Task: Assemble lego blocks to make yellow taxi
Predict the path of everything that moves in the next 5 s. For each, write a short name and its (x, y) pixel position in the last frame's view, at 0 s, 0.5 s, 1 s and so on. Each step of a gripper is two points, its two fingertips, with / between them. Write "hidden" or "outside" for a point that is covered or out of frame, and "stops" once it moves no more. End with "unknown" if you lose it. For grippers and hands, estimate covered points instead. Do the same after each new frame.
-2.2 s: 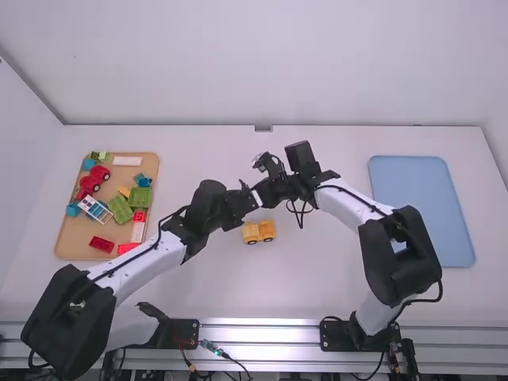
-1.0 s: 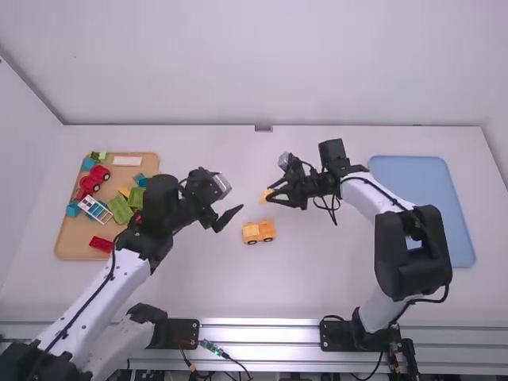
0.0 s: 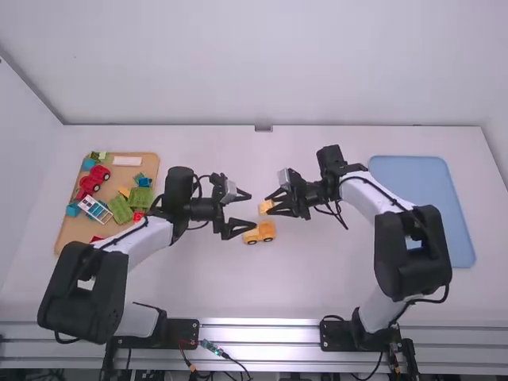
small yellow lego brick: (266, 207) (276, 212) (283, 221) (289, 227) (294, 228) (295, 230) (296, 230) (297, 232) stops
robot's left gripper: (251, 197)/(256, 224) (252, 194)/(262, 222) (252, 194)/(262, 222) (252, 194)/(262, 222) (252, 194)/(262, 222) (252, 194)/(262, 222) (252, 194)/(262, 221) (252, 194)/(262, 221) (252, 194)/(262, 222) (235, 198)/(252, 222) (223, 201)/(238, 230)
robot's right gripper: (267, 210)/(266, 202) (278, 213)/(277, 205) (285, 219)/(285, 210) (293, 232)/(294, 224) (293, 232)/(295, 225) (296, 232)/(298, 225) (296, 233)/(298, 226) (296, 235)/(299, 224) (294, 240)/(302, 217) (286, 230)/(297, 207) (294, 242)/(304, 216)

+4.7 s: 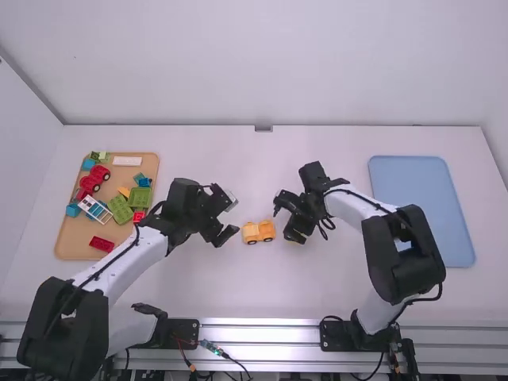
small yellow lego brick: (294, 236) (296, 234) (298, 232) (301, 230) (306, 229) (311, 227) (314, 226) (317, 223) stops
robot's left gripper: (219, 205)/(238, 229) (226, 201)/(239, 230) (226, 201)/(239, 231) (226, 200)/(239, 230) (226, 197)/(241, 225) (226, 195)/(242, 222) (226, 195)/(242, 222) (226, 197)/(242, 224) (225, 204)/(240, 232) (233, 215)/(242, 247) (250, 213)/(255, 244)
robot's right gripper: (286, 237)/(297, 211) (296, 241)/(306, 215) (296, 243)/(305, 220) (298, 233)/(302, 227) (292, 211)/(299, 210) (311, 220)/(314, 227) (305, 208)/(310, 235) (315, 197)/(330, 219) (287, 205)/(313, 195) (291, 209)/(306, 182) (313, 228)/(318, 197)

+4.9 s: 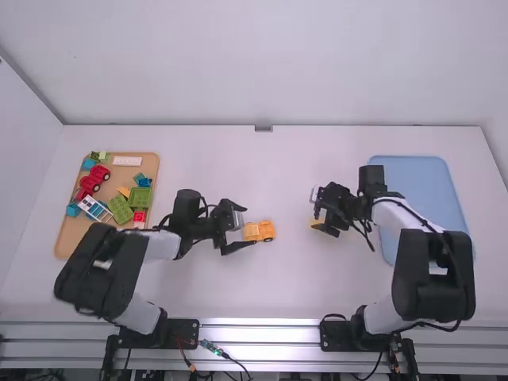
robot's left gripper: (246, 210)/(253, 242) (254, 216)/(258, 245) (255, 218)/(261, 248) (251, 220)/(260, 250) (256, 215)/(264, 242) (255, 222)/(263, 251) stops
robot's right gripper: (312, 225)/(317, 195) (315, 230)/(319, 199) (316, 234)/(316, 204) (327, 229)/(319, 200) (321, 234)/(313, 208) (318, 231)/(313, 207) (316, 228)/(312, 211) (314, 229)/(311, 214) (315, 230)/(312, 215) (315, 228)/(313, 218) (313, 229)/(311, 221)

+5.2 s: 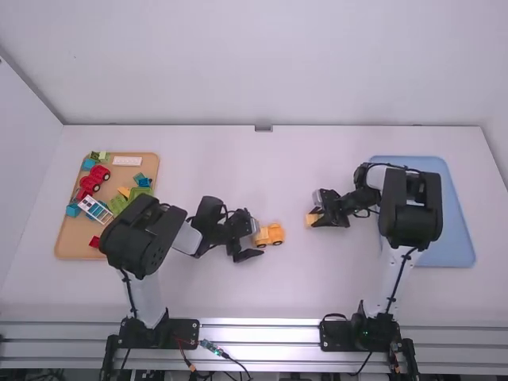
small yellow lego brick: (313, 219) (299, 218) (295, 217) (291, 217) (288, 217) (285, 217) (284, 218) (284, 220) (284, 222) (283, 223) (279, 225)
yellow lego car base: (268, 236) (268, 236) (268, 235) (269, 234) (270, 231) stops
robot's left gripper: (258, 223)/(263, 252) (260, 220)/(265, 247) (263, 224)/(267, 250) (263, 227)/(266, 245) (263, 224)/(266, 242) (265, 220)/(267, 237) stops
robot's right gripper: (312, 225)/(310, 217) (299, 223)/(296, 215) (291, 223)/(289, 215) (290, 222)/(288, 214) (285, 221)/(283, 213) (284, 222)/(282, 214) (281, 220)/(280, 211) (282, 217)/(282, 208) (283, 228)/(282, 219) (281, 227)/(280, 218) (275, 229)/(274, 220)

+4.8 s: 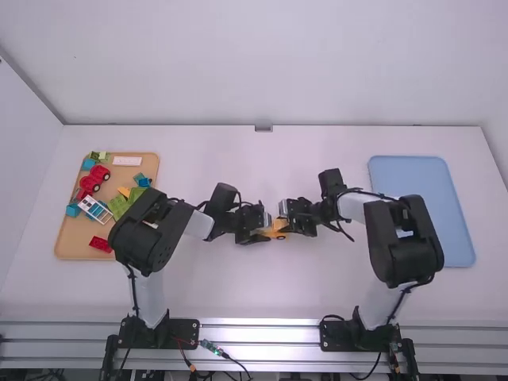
robot's right gripper: (279, 229)/(278, 220) (278, 231)/(277, 222) (278, 230)/(277, 221) (278, 232)/(278, 223) (278, 234)/(278, 225) (278, 235)/(277, 226) (277, 235)/(276, 226) (278, 242)/(276, 220) (282, 225)/(282, 225) (278, 228)/(278, 228) (275, 228)/(275, 228)

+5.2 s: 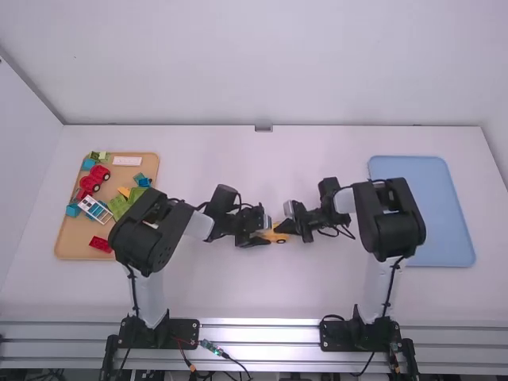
robot's left gripper: (269, 224)/(270, 241) (268, 222)/(269, 240) (269, 226)/(269, 244) (267, 218)/(268, 245) (255, 208)/(257, 237) (159, 135)/(187, 150) (98, 177)/(124, 157) (108, 193)/(127, 169) (110, 189)/(128, 168) (116, 191)/(131, 172) (121, 202)/(136, 183)
robot's right gripper: (275, 231)/(275, 231) (284, 234)/(284, 234) (296, 198)/(295, 185) (291, 176)/(302, 148) (297, 180)/(319, 160) (299, 180)/(322, 161) (299, 178)/(323, 160) (299, 178)/(323, 160) (293, 180)/(317, 161) stops

